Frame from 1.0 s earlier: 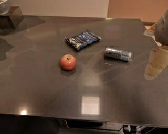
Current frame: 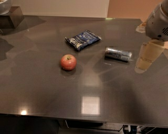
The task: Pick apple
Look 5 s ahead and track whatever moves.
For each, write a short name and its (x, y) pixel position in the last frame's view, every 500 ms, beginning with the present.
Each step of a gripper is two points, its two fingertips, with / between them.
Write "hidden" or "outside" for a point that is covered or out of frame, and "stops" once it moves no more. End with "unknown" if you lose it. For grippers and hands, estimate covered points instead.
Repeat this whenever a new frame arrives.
red apple: (69, 63) (69, 63) (69, 63) (69, 63) (69, 63) (69, 63) (69, 63) (69, 63) (69, 63) (69, 63) (71, 57)
robot gripper: (139, 72)/(137, 30) (124, 64)/(125, 26) (107, 61)/(110, 25) (91, 60)/(95, 27) (79, 62)/(83, 31) (70, 66)/(73, 35) (67, 70)/(69, 41) (68, 74)/(69, 45) (69, 75)/(69, 50) (69, 72)/(69, 55) (72, 66)/(72, 51)

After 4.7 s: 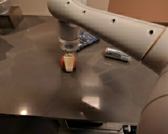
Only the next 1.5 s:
red apple: (69, 63) (72, 55) (75, 47) (78, 42)
robot gripper: (69, 71)/(69, 57) (74, 64)/(73, 49) (78, 57)/(78, 41) (81, 52)/(81, 36)

